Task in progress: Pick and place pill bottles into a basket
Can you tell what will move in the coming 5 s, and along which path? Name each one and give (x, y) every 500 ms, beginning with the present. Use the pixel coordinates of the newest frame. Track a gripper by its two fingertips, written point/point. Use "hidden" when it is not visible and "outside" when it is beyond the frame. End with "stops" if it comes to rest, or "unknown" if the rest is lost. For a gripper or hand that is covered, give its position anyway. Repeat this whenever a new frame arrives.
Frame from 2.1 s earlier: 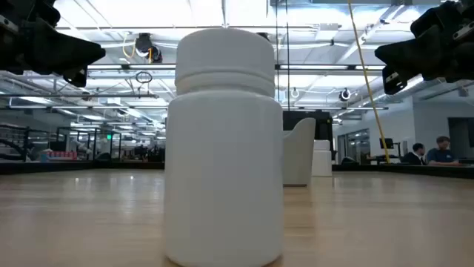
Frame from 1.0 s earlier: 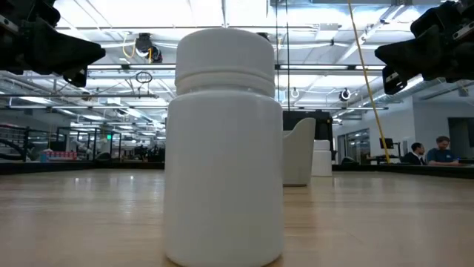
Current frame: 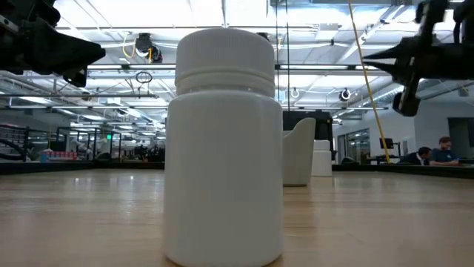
white pill bottle: (321, 158) (321, 158) (321, 158) (321, 158) (321, 158) (321, 158) (322, 158) (323, 158) (326, 158) (296, 106) (267, 53)
robot's left gripper: (104, 51)/(100, 47) (113, 56)/(111, 52) (114, 37)/(112, 31) (114, 39)/(113, 32) (114, 39)/(113, 32) (115, 42)/(114, 36) (115, 45)/(114, 39) stops
robot's right gripper: (362, 65)/(362, 66) (359, 69)/(359, 71) (355, 17)/(354, 20) (288, 28)/(294, 51) (303, 96)/(316, 105) (307, 117)/(320, 122) (313, 128)/(328, 133) (315, 138)/(330, 142) (317, 139)/(327, 142) (309, 118)/(317, 123) (282, 18)/(285, 31)

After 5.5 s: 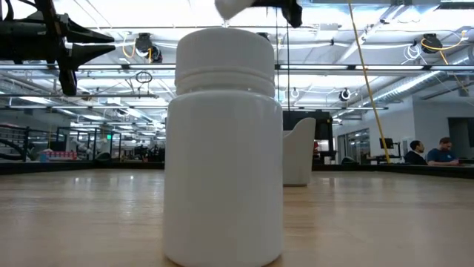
robot's left gripper: (116, 46)/(114, 40) (115, 46)/(114, 40) (115, 46)/(114, 40) (115, 46)/(114, 40) (115, 46)/(114, 39) (115, 46)/(115, 40) (115, 46)/(114, 39) (115, 46)/(114, 40) (111, 39)/(110, 31) (132, 23)/outside (158, 88)/(177, 71)
robot's right gripper: outside/(255, 4) (255, 77)/(259, 83) (266, 119)/(269, 122) (266, 127)/(270, 130) (268, 81)/(275, 92) (294, 39)/(294, 40) (351, 50)/(351, 50) (360, 59)/(360, 59) (362, 74)/(362, 74) stops

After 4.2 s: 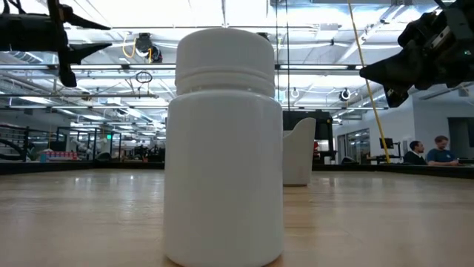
white pill bottle: hidden hidden hidden hidden hidden hidden hidden hidden (170, 139) (189, 80) hidden
robot's left gripper: (113, 43)/(111, 29) (151, 37)/(159, 15) (176, 100)/(196, 85) (179, 126)/(199, 119) (169, 136)/(190, 130) (171, 147)/(193, 143) (170, 153)/(191, 149) (172, 153)/(188, 150) (167, 150)/(177, 148) (184, 78)/(193, 69) (210, 32)/(217, 18)

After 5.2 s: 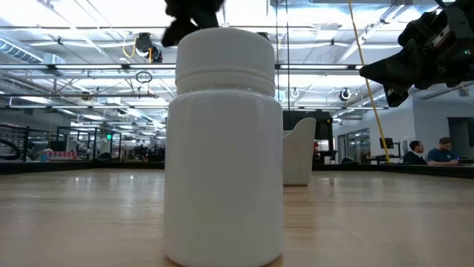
robot's left gripper: (216, 59)/(224, 47) (220, 123)/(228, 118) (228, 134)/(237, 131) (235, 132)/(245, 127) (232, 132)/(243, 126) (203, 106)/(214, 93) outside outside outside outside outside

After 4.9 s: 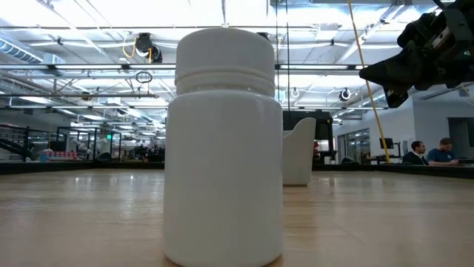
white pill bottle: hidden hidden hidden hidden hidden hidden hidden hidden hidden (76, 42) (146, 20)
robot's left gripper: outside outside outside outside outside outside outside outside outside outside (152, 7)/outside

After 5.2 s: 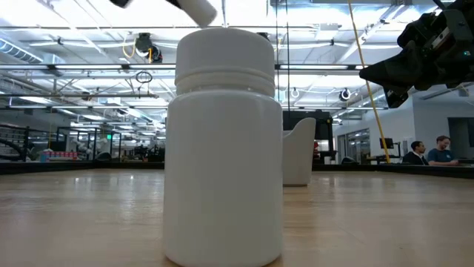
robot's left gripper: (187, 8)/outside (205, 52)/(217, 38) (196, 104)/(207, 96) (198, 128)/(203, 126) (206, 140)/(210, 141) (201, 140)/(212, 138) (219, 72)/(221, 70) outside (134, 26)/(134, 22) (118, 51)/(117, 48) (90, 14)/(86, 12)
robot's right gripper: (362, 75)/(362, 76) (362, 75)/(362, 76) (362, 75)/(362, 76) (362, 75)/(362, 76) (362, 75)/(362, 76) (362, 75)/(362, 76) (362, 76)/(361, 76) (360, 60)/(360, 61) (369, 14)/(369, 15) outside outside

